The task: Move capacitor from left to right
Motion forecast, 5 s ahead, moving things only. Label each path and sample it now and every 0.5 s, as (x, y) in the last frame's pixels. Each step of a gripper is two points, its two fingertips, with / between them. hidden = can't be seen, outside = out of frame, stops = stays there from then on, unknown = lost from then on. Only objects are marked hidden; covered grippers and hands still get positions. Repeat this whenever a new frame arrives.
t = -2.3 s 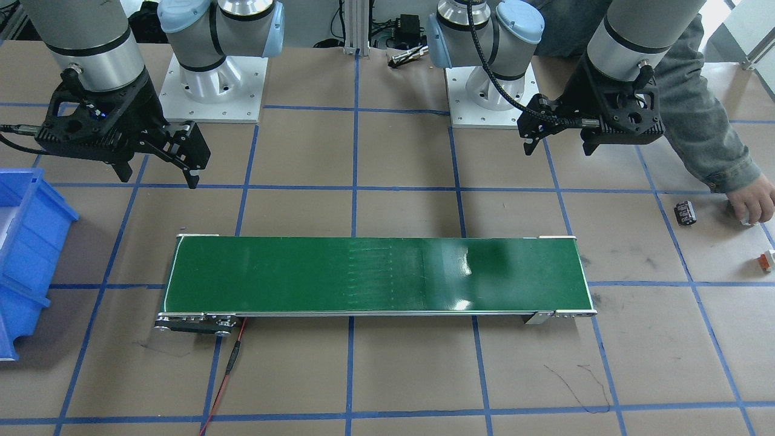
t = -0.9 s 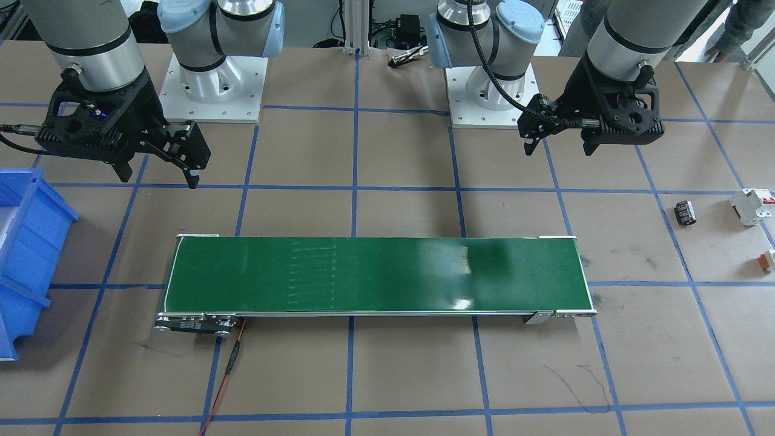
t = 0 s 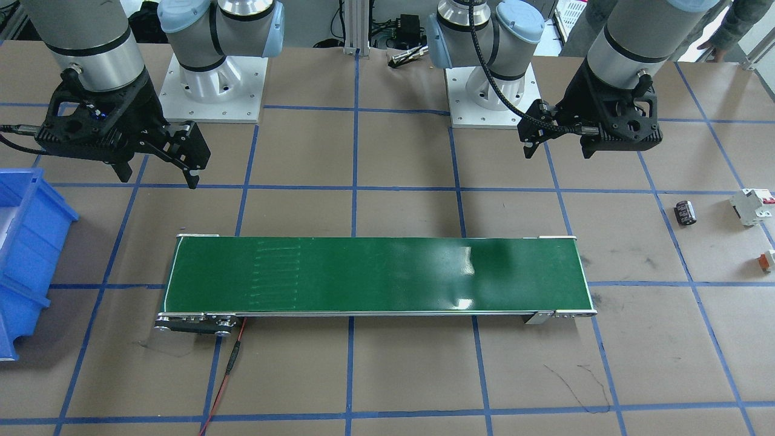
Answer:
robot's left gripper: (581, 155)/(528, 155) (582, 155)/(529, 155) (595, 156)/(543, 158) (597, 156)/(545, 158) (635, 157)/(590, 167) (677, 156)/(646, 174) (719, 179)/(687, 193) (731, 199)/(690, 201) (726, 194)/(684, 192) (724, 196)/(685, 194) (710, 205)/(675, 202)

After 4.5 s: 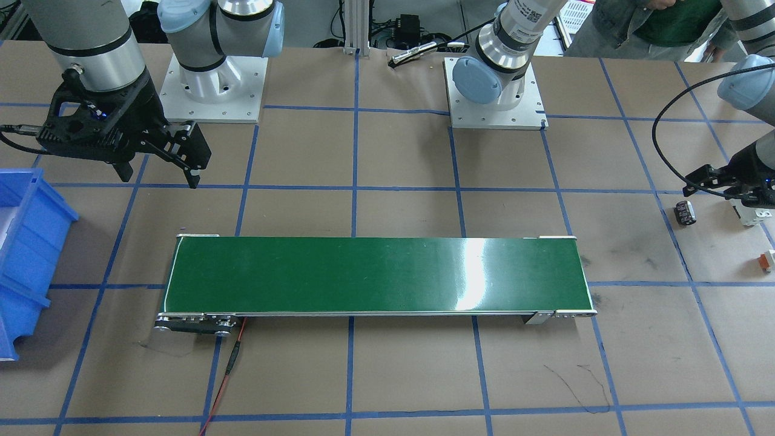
black cylindrical capacitor: (685, 213) (685, 213) (685, 213) (685, 213) (685, 213) (685, 213) (685, 213) (678, 208) (669, 202) (652, 200) (597, 216)
robot's left gripper: (723, 196)/(685, 194) (710, 206)/(675, 203) (706, 211)/(672, 208) (700, 213)/(669, 210) (697, 212)/(669, 209) (694, 211)/(672, 210) (689, 214)/(677, 213) (699, 209)/(685, 209) (702, 192)/(687, 192) (653, 195)/(638, 198) (598, 211)/(583, 216)

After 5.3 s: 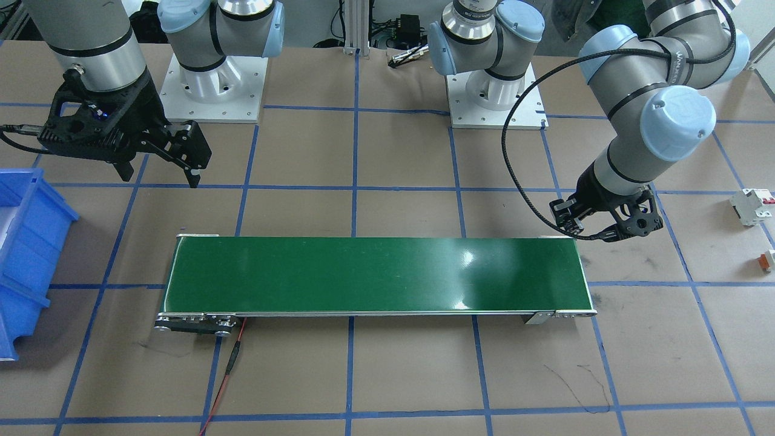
black cylindrical capacitor: (569, 224) (553, 243) (537, 263) (524, 276) (518, 276) (493, 275) (468, 275) (448, 275) (428, 275) (406, 275) (384, 275)
robot's left gripper: (574, 218)/(559, 222) (544, 237)/(528, 240) (533, 269)/(516, 269) (531, 273)/(514, 273) (543, 264)/(507, 263) (607, 266)/(548, 267) (624, 249)/(563, 251) (614, 251)/(554, 253) (579, 247)/(523, 244) (564, 214)/(511, 211) (562, 210)/(509, 207)
robot's right gripper: (193, 183)/(131, 177) (193, 183)/(131, 177) (193, 183)/(131, 176) (193, 183)/(131, 176) (193, 183)/(131, 176) (193, 183)/(131, 177) (200, 186)/(139, 184) (216, 194)/(157, 198) (226, 199)/(171, 204) (250, 215)/(199, 225) (264, 225)/(216, 236)

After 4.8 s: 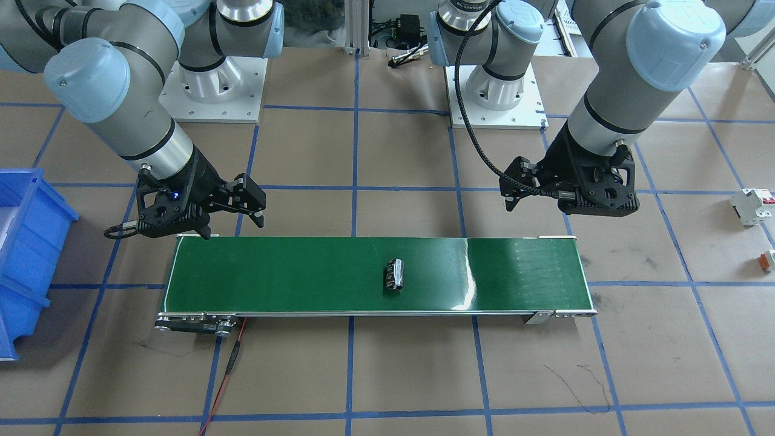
black cylindrical capacitor: (394, 275) (372, 275) (351, 275) (330, 275) (310, 275) (290, 275) (271, 275) (251, 275) (229, 276) (207, 269) (186, 261)
robot's right gripper: (259, 222)/(210, 233) (266, 226)/(218, 238) (273, 229)/(229, 240) (261, 233)/(216, 242) (252, 242)/(209, 249) (253, 247)/(211, 252) (252, 258)/(210, 263) (252, 275)/(210, 279) (252, 281)/(212, 282) (245, 271)/(228, 271) (218, 266)/(201, 266)

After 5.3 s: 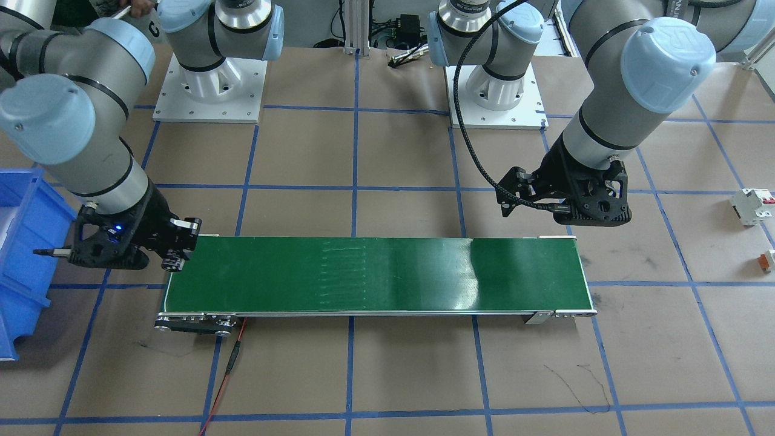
robot's right gripper: (188, 255)/(169, 254) (77, 218)/(55, 217) outside outside outside (0, 256)/outside (2, 260)/outside outside outside outside outside

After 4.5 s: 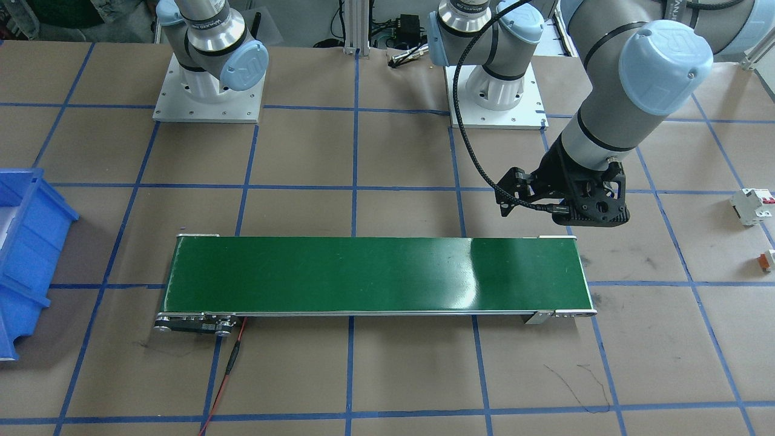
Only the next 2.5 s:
robot's right gripper: outside outside (78, 189)/(13, 187) (144, 187)/(81, 185) (191, 183)/(128, 181) (201, 183)/(138, 180)

